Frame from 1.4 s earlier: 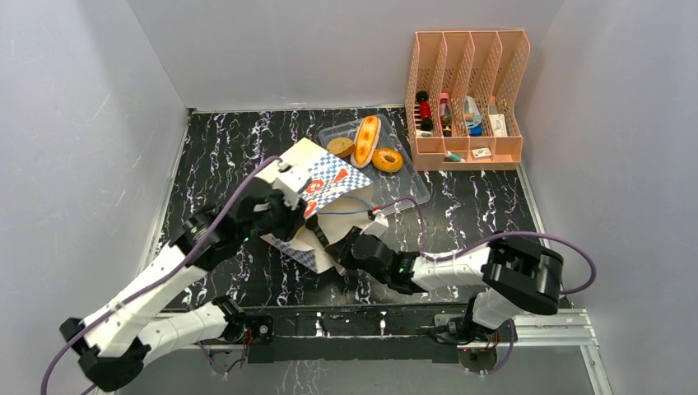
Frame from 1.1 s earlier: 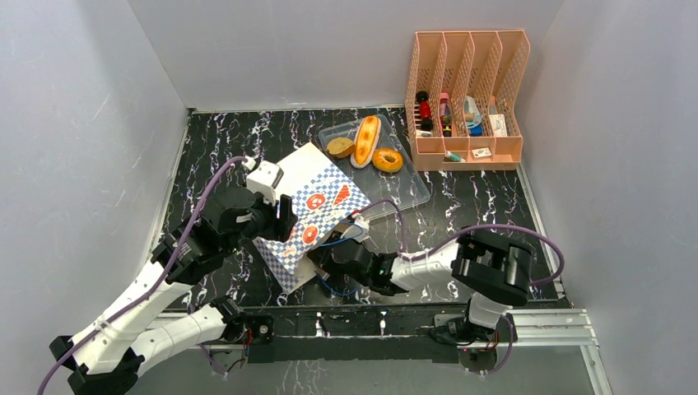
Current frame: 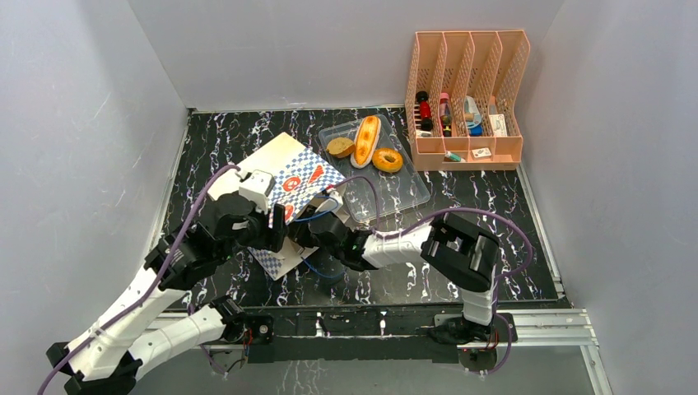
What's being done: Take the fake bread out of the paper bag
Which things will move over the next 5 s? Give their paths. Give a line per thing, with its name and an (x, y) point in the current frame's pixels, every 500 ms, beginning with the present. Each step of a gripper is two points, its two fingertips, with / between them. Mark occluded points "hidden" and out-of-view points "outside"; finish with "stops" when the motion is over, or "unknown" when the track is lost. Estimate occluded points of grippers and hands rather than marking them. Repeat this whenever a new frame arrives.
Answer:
blue checkered paper bag: (279, 203) (277, 202) (276, 201) (275, 200) (276, 199) (285, 197) (301, 193) stops
black-tipped metal tongs: hidden hidden hidden hidden hidden hidden (315, 244) (317, 249) (317, 256) (315, 259) (314, 251)
robot's left gripper: (267, 221)/(287, 228) (275, 223)/(296, 231) (270, 219)/(292, 228) (272, 219)/(296, 227) (284, 221)/(291, 223) (284, 216)/(284, 216) (303, 213)/(303, 213) (303, 216)/(303, 216) stops
robot's right gripper: (284, 229)/(285, 229) (281, 228)/(283, 228) (286, 231)/(288, 231) (288, 231)/(289, 231) (291, 233)/(292, 234) (300, 244)/(301, 244) (317, 247)/(319, 247) (318, 252)/(319, 252) (316, 261)/(320, 261) (312, 265)/(316, 266) (318, 261)/(322, 262)

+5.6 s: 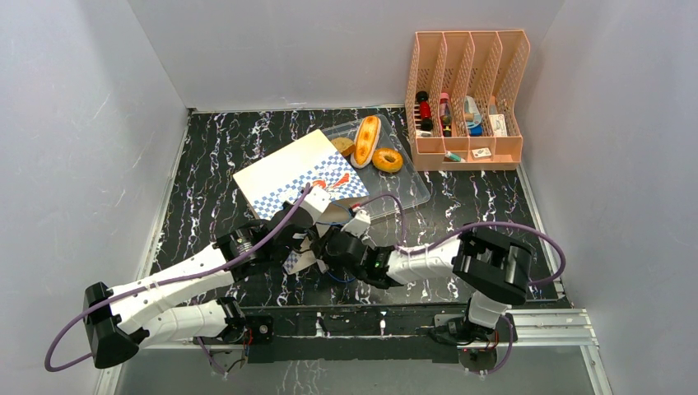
robot's right gripper: (313, 246)/(317, 248) (304, 235)/(309, 236) (305, 233)/(310, 234) (305, 234)/(310, 235) (302, 229)/(310, 231) (298, 230)/(303, 231) (306, 231)/(310, 232) (326, 233)/(329, 234) (319, 235)/(324, 237) (315, 228)/(322, 231) (309, 234)/(319, 235)

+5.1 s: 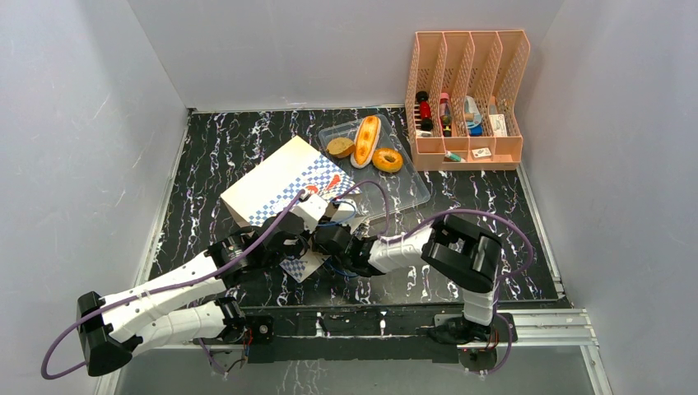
black-tipped metal tongs: hidden hidden hidden hidden hidden hidden (315, 252) (311, 243) (308, 235) stops
robot's right gripper: (314, 236)/(324, 236) (313, 242)/(328, 241) (309, 245)/(324, 241) (307, 246)/(323, 241) (305, 242)/(313, 240) (313, 249)/(318, 249) (310, 246)/(314, 249) (304, 239)/(307, 244) (299, 233)/(303, 238) (300, 232)/(304, 237) (295, 240)/(299, 245)

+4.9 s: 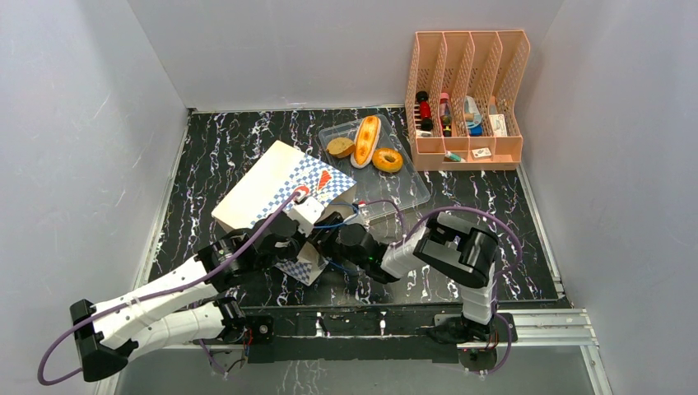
blue checkered paper bag: (284, 207) (293, 211) (302, 214) (304, 215) (302, 215) (297, 214) (296, 213) (298, 211) (297, 206) (289, 201) (278, 198)
oval sesame bread roll: hidden hidden hidden hidden hidden hidden hidden hidden hidden (315, 218) (331, 223)
black-tipped metal tongs: (308, 234) (315, 245) (320, 255) (317, 250) (310, 236) (305, 232) (302, 229) (315, 239) (319, 252) (327, 267) (344, 279)
robot's left gripper: (306, 234)/(306, 234) (311, 237)/(311, 237) (312, 239)/(312, 239) (314, 240)/(314, 240) (315, 243)/(315, 243) (315, 244)/(315, 244) (311, 242)/(311, 242) (307, 237)/(307, 237) (304, 228)/(304, 228) (296, 225)/(296, 225) (283, 219)/(283, 219)
robot's right gripper: (297, 232)/(301, 237) (297, 241)/(301, 246) (311, 246)/(316, 251) (315, 247)/(320, 253) (309, 238)/(315, 245) (301, 234)/(308, 241) (297, 234)/(299, 236) (302, 234)/(302, 234) (318, 237)/(318, 237) (318, 253)/(319, 254) (325, 265)/(326, 265)

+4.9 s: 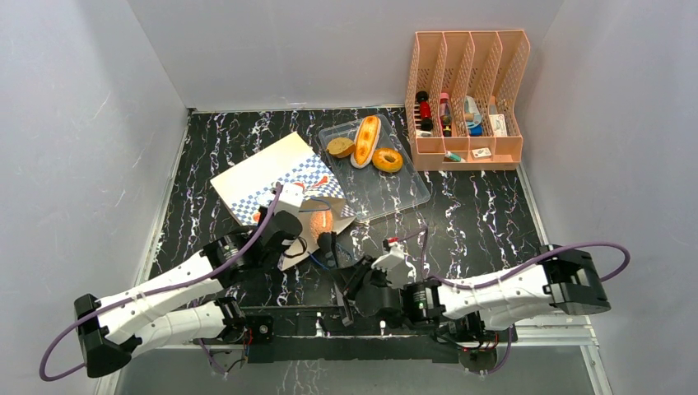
blue checkered paper bag: (282, 199) (267, 197) (264, 197) (266, 201) (267, 203) (267, 204) (267, 205) (269, 207) (274, 210) (279, 211) (283, 212)
oval sesame bread roll: (322, 225) (357, 220) (379, 206) (377, 185) (368, 178) (364, 185) (370, 186) (378, 187) (376, 187) stops
black-tipped metal tongs: (337, 278) (365, 279) (380, 267) (376, 238) (367, 225) (364, 226) (362, 226) (361, 231) (351, 237) (335, 250) (320, 263)
robot's left gripper: (279, 219)/(279, 219) (260, 215)/(260, 215) (265, 217)/(265, 217) (270, 218)/(270, 218) (271, 220)/(271, 220) (270, 221)/(270, 221) (269, 222)/(269, 222) (270, 223)/(270, 223) (283, 225)/(283, 225) (289, 228)/(289, 228) (288, 231)/(288, 231)
robot's right gripper: (333, 273)/(334, 273) (365, 272)/(366, 272) (381, 257)/(382, 258) (374, 221)/(375, 221) (365, 216)/(366, 217) (360, 218)/(367, 220) (361, 222)/(368, 225) (361, 224)/(368, 227) (344, 252)/(351, 253) (318, 263)/(326, 262) (315, 275)/(323, 273)

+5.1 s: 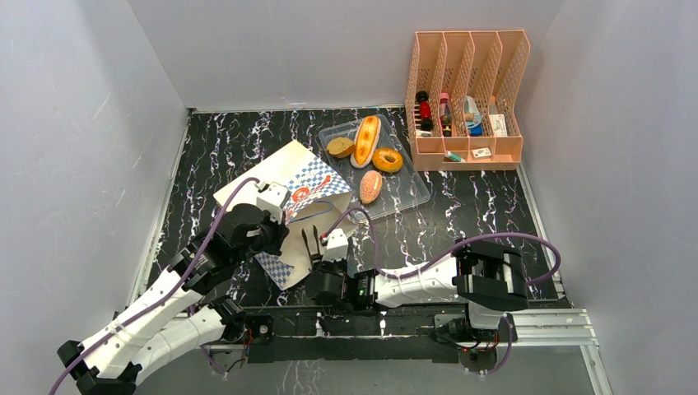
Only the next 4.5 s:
black-tipped metal tongs: (315, 267) (312, 269) (310, 250) (304, 233) (309, 241) (313, 249) (314, 253) stops
robot's right gripper: (314, 271)/(322, 269) (306, 271)/(314, 268) (312, 248)/(320, 245) (302, 240)/(313, 236) (310, 246)/(324, 242) (308, 250)/(323, 245) (303, 253)/(324, 246) (304, 254)/(324, 247) (306, 251)/(320, 245) (316, 249)/(319, 248)

